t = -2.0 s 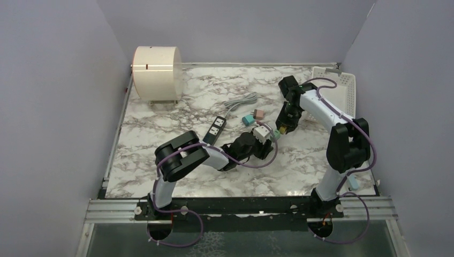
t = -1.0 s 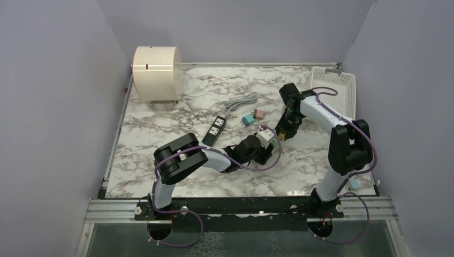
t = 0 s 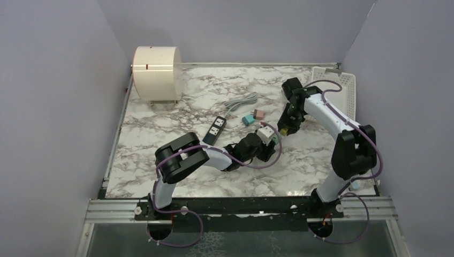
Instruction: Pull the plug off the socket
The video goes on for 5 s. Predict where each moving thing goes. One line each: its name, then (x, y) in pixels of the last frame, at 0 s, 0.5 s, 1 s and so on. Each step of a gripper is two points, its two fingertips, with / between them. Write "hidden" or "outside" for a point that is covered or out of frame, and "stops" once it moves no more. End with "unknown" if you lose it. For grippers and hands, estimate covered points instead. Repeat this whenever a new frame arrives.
white power strip: (272, 142) (271, 141) (272, 140) (274, 140) (275, 140) (275, 140) (275, 141) (269, 146) (252, 156) stops
yellow plug: (284, 131) (282, 129) (281, 128) (284, 129) (284, 130) (284, 128) hidden (274, 113) (258, 104) hidden hidden
green plug: (275, 138) (275, 137) (275, 136) (277, 136) (279, 136) (279, 136) (279, 138) (272, 143) (255, 154) stops
robot's left gripper: (266, 145)/(273, 152) (265, 144)/(272, 150) (262, 145)/(270, 151) (266, 145)/(273, 151) (266, 145)/(273, 151) (266, 144)/(273, 150) (265, 147)/(273, 154) (262, 151)/(268, 157) (242, 161)/(249, 169) (238, 162)/(244, 169) (238, 161)/(244, 169)
robot's right gripper: (281, 131)/(287, 134) (279, 130)/(285, 132) (276, 130)/(283, 133) (281, 130)/(287, 132) (281, 130)/(287, 134) (281, 127)/(287, 130) (279, 129)/(284, 132) (266, 108)/(271, 110) (254, 104)/(259, 105) stops

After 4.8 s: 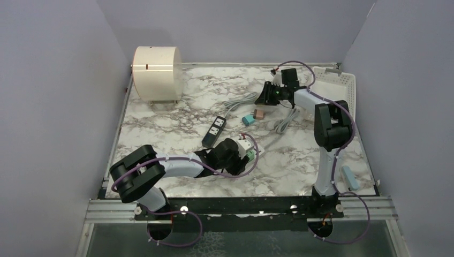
white power strip: (249, 157) (249, 155) (250, 152) (252, 146) (251, 143) (246, 145) (244, 151) stops
green plug: (251, 155) (252, 153) (254, 150) (255, 145) (253, 143) (248, 145) (246, 151) stops
robot's left gripper: (238, 162)/(244, 169) (238, 161)/(244, 169) (240, 157)/(246, 165) (245, 146)/(250, 154) (240, 139)/(244, 147) (239, 142)/(241, 151) (241, 149)/(241, 159) (239, 150)/(239, 160) (239, 150)/(239, 160) (239, 151)/(239, 160) (243, 152)/(243, 161)
robot's right gripper: (255, 103)/(259, 104) (256, 109)/(259, 110) (257, 109)/(265, 111) (264, 99)/(279, 101) (272, 116)/(288, 119) (258, 136)/(266, 125) (251, 150)/(253, 133) (246, 159)/(248, 143) (243, 159)/(245, 146) (243, 155)/(243, 149) (246, 156)/(247, 150)

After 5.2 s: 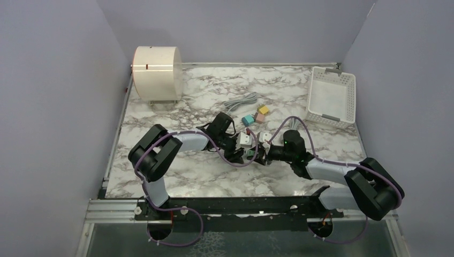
white power strip: (247, 153) (248, 153) (248, 153) (248, 153) (247, 151) (245, 149) (245, 150) (245, 147) (243, 144) (245, 147) (243, 150)
green plug: (250, 153) (251, 153) (251, 152) (251, 152) (251, 150) (249, 147) (249, 148) (249, 143) (252, 125) (252, 106) (249, 112)
robot's left gripper: (244, 152)/(244, 161) (246, 152)/(245, 161) (247, 152)/(246, 161) (248, 152)/(247, 161) (249, 151)/(248, 160) (243, 151)/(243, 160) (242, 150)/(242, 159) (239, 148)/(240, 156) (233, 144)/(236, 153) (235, 148)/(238, 157) (232, 133)/(240, 151)
robot's right gripper: (247, 156)/(248, 151) (248, 156)/(249, 151) (248, 156)/(249, 150) (248, 155)/(249, 149) (249, 154)/(250, 149) (242, 151)/(243, 146) (244, 150)/(245, 144) (243, 146)/(245, 140) (248, 121)/(251, 118) (247, 102)/(250, 102) (244, 108)/(247, 108)

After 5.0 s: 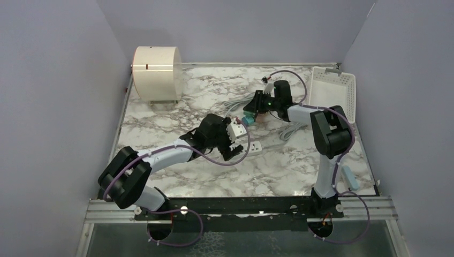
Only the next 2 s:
robot's left gripper: (232, 134)/(240, 152) (224, 115)/(235, 134) (193, 95)/(213, 108) (179, 97)/(200, 106) (176, 95)/(198, 103)
robot's right gripper: (244, 109)/(248, 109) (240, 107)/(246, 107) (243, 91)/(257, 89) (273, 105)/(289, 110) (283, 107)/(300, 112)

